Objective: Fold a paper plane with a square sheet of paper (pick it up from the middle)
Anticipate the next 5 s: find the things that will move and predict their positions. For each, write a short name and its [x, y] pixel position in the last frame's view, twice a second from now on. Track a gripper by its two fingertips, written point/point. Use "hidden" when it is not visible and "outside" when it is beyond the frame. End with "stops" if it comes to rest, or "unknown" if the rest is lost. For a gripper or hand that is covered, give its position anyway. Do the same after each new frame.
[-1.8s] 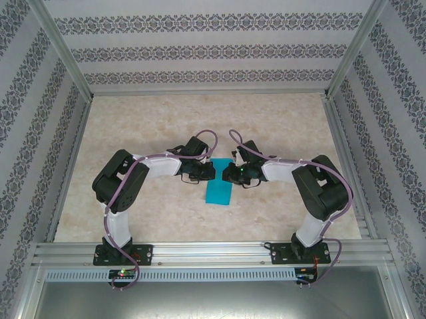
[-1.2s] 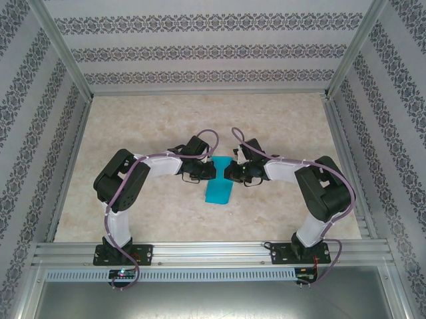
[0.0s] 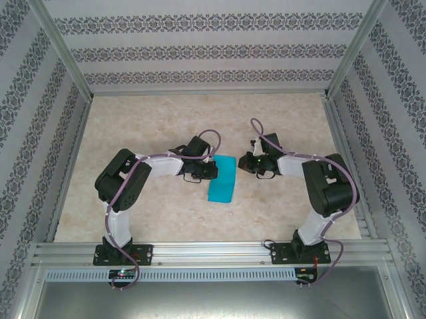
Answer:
robot's right gripper: [238, 166]/[238, 166] [228, 170]/[228, 170] [231, 162]/[231, 162] [235, 158]/[235, 158] [226, 171]/[226, 171] [229, 177]/[229, 177] [233, 182]/[233, 182] [226, 183]/[226, 183] [232, 191]/[232, 191] [226, 185]/[226, 185] [224, 192]/[224, 192]

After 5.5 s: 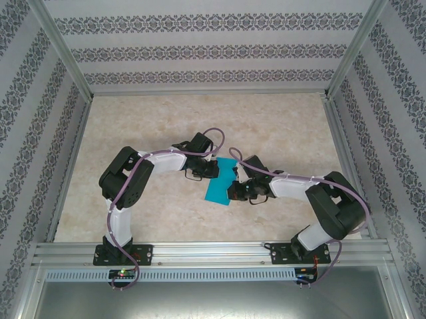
robot's right gripper: [229, 197]/[229, 197] [225, 193]/[225, 193] [223, 198]/[223, 198] [227, 204]/[227, 204] [229, 192]/[229, 192] [226, 193]/[226, 193] [236, 198]/[236, 198] [225, 176]/[225, 176] [233, 169]/[233, 169] [223, 164]/[223, 164] [225, 166]/[225, 166]

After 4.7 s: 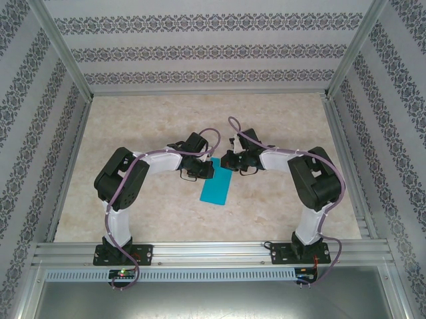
folded turquoise paper: [217, 181] [217, 181] [216, 181] [216, 181] [216, 181] [215, 181] [214, 181] [212, 180] [211, 176] [211, 167] [211, 162]
robot's left gripper: [209, 176]/[211, 177] [209, 177]/[211, 177] [209, 177]/[210, 177] [208, 177]/[210, 177] [208, 177]/[210, 178] [208, 178]/[209, 178] [208, 178]/[210, 178] [204, 179]/[209, 179] [195, 166]/[206, 167] [193, 175]/[203, 172] [196, 175]/[205, 171]
robot's right gripper: [222, 165]/[222, 165] [228, 165]/[228, 165] [236, 162]/[237, 163] [231, 172]/[236, 174] [225, 181]/[231, 183] [221, 180]/[227, 183] [218, 180]/[222, 183] [218, 180]/[219, 180] [218, 174]/[218, 174] [221, 164]/[221, 164] [219, 160]/[219, 160]

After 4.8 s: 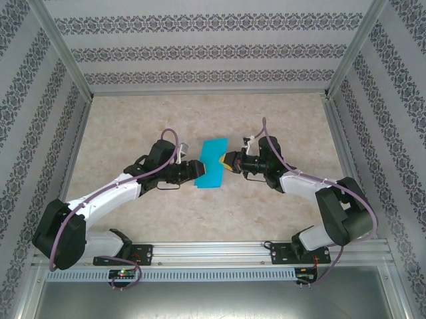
folded turquoise paper: [211, 163] [211, 162] [212, 164] [212, 168] [212, 172] [213, 176] stops
robot's left gripper: [195, 175]/[205, 171] [199, 175]/[205, 172] [199, 174]/[203, 173] [201, 176]/[202, 176] [201, 181]/[202, 180] [201, 187]/[203, 187] [204, 187]/[205, 187] [205, 186]/[207, 185] [203, 185]/[207, 184] [201, 187]/[204, 186] [200, 188]/[201, 188]
robot's right gripper: [220, 161]/[220, 161] [219, 159]/[219, 159] [220, 159]/[220, 159] [219, 163]/[219, 163] [219, 171]/[219, 171] [219, 178]/[222, 181] [230, 169]/[236, 172] [223, 174]/[227, 176] stops

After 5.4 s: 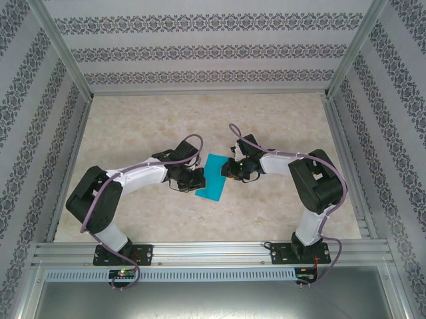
robot's left gripper: [204, 187]/[204, 187] [210, 185]/[211, 185] [210, 187]/[210, 187] [213, 183]/[214, 183] [216, 181]/[217, 181] [217, 181]/[217, 181] [217, 179]/[217, 179] [216, 180]/[218, 179] [216, 180]/[223, 178] stops
robot's right gripper: [222, 175]/[225, 176] [222, 174]/[225, 175] [222, 171]/[225, 172] [221, 170]/[224, 171] [220, 170]/[222, 171] [220, 170]/[222, 171] [220, 170]/[222, 171] [220, 170]/[222, 171] [224, 169]/[226, 170] [230, 171]/[232, 172] [232, 177]/[232, 177]

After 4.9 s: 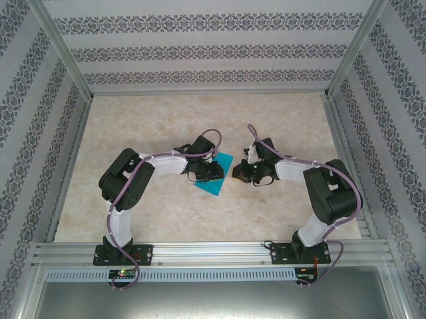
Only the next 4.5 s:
robot's left gripper: [218, 179]/[222, 178] [220, 178]/[220, 178] [220, 179]/[220, 178] [220, 179]/[220, 179] [218, 175]/[219, 175] [213, 175]/[214, 175] [213, 174]/[213, 174] [210, 172]/[210, 171] [206, 169]/[207, 169] [202, 165]/[204, 165]
robot's right gripper: [232, 176]/[232, 176] [228, 176]/[228, 176] [223, 177]/[223, 177] stops

